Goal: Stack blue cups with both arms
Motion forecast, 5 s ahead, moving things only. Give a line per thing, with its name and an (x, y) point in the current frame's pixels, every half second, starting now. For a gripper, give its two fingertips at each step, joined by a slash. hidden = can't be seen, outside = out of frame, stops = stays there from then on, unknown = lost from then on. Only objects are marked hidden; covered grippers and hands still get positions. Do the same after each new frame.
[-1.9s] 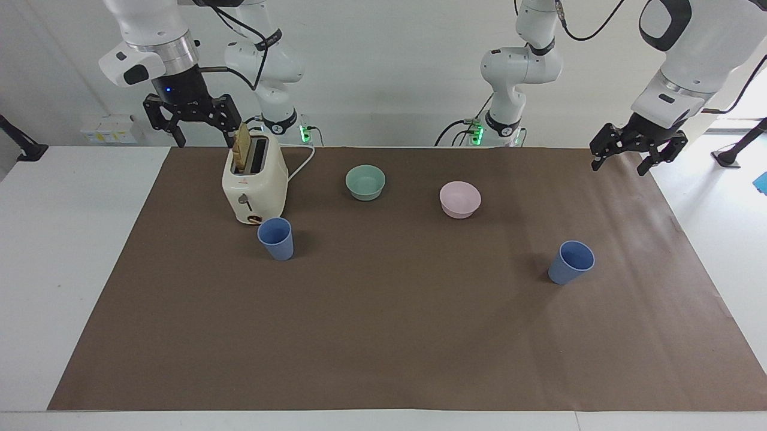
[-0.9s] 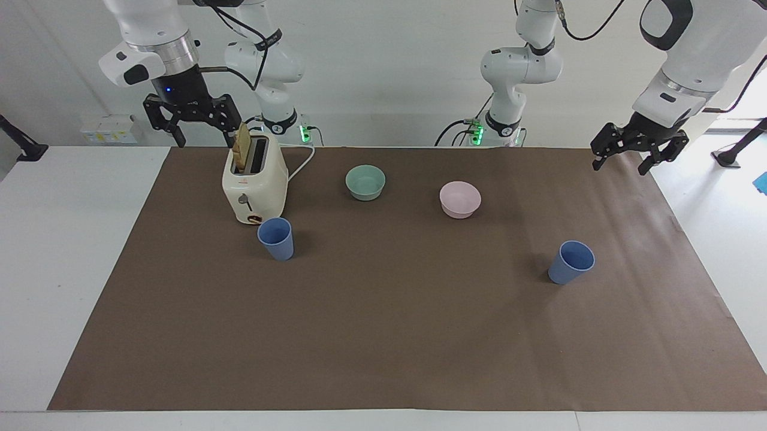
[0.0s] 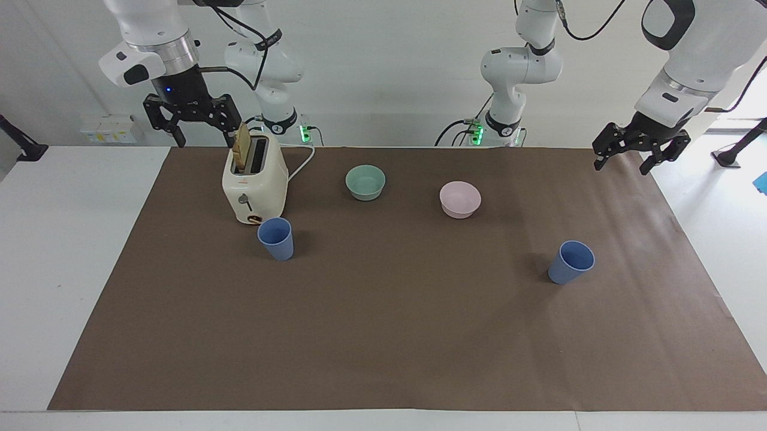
robot's left gripper: (600, 168)/(643, 171) (600, 167)/(643, 171) (600, 167)/(643, 171) (600, 167)/(643, 171) (600, 167)/(643, 171) (603, 167)/(646, 170) (601, 175)/(644, 178) (594, 200)/(633, 202) (589, 225)/(627, 227) (580, 247)/(617, 248) (578, 253)/(613, 255)

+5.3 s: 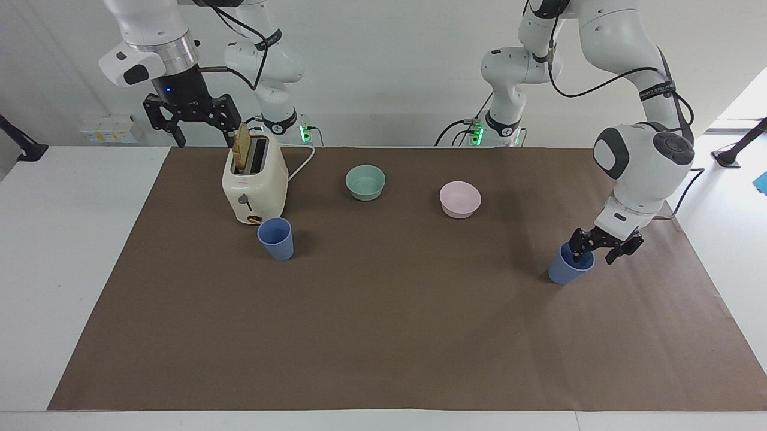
blue cup: (572, 262) (571, 262) (559, 264) (516, 260) (462, 252) (433, 248) stops
robot's left gripper: (578, 261)/(609, 262) (583, 264)/(593, 265) (580, 265)/(582, 266) (533, 262)/(535, 263) (474, 253)/(476, 253) (440, 248)/(442, 248) (434, 248)/(449, 248) (461, 228)/(496, 228) (548, 193)/(588, 195) (586, 189)/(627, 191) (594, 177)/(637, 179)
robot's right gripper: (184, 144)/(230, 145) (184, 145)/(230, 145) (184, 145)/(230, 145) (184, 145)/(230, 145) (185, 145)/(230, 146) (200, 174)/(242, 174) (215, 202)/(253, 202) (232, 232)/(268, 230) (241, 239)/(273, 238) (255, 241)/(263, 241) (265, 234)/(267, 234)

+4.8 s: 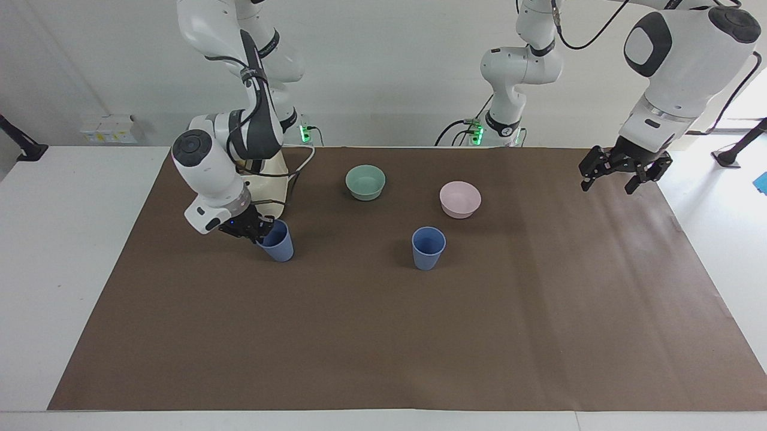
blue cup: (276, 239) (282, 237) (340, 217) (402, 220) (417, 220) (434, 224) (436, 232) (432, 236) (430, 242) stops
robot's left gripper: (589, 182)/(630, 184) (595, 173)/(637, 175) stops
robot's right gripper: (260, 241)/(262, 241) (281, 227)/(283, 227) (334, 209)/(336, 209) (384, 214)/(386, 213) (410, 215)/(412, 215) (416, 218)/(418, 217) (419, 226)/(422, 226) (415, 231)/(417, 231) (408, 235)/(427, 234) (386, 228)/(423, 229) (317, 210)/(358, 210)

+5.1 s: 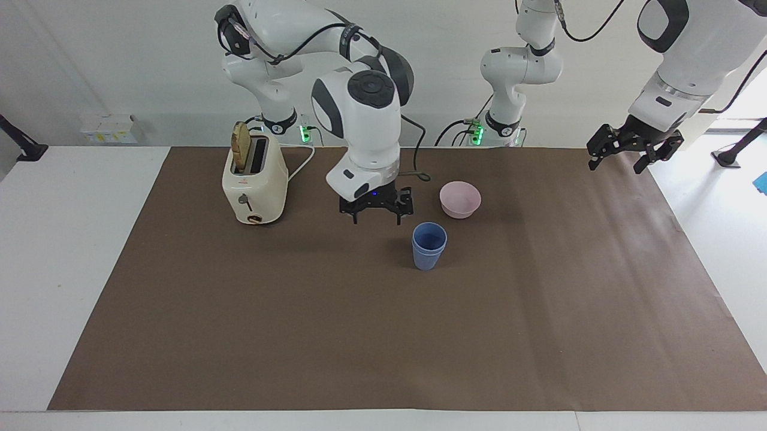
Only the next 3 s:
robot's right gripper: (299, 204)/(342, 205) (243, 180)/(288, 180) (217, 166)/(262, 163) (197, 168)/(241, 166) stops

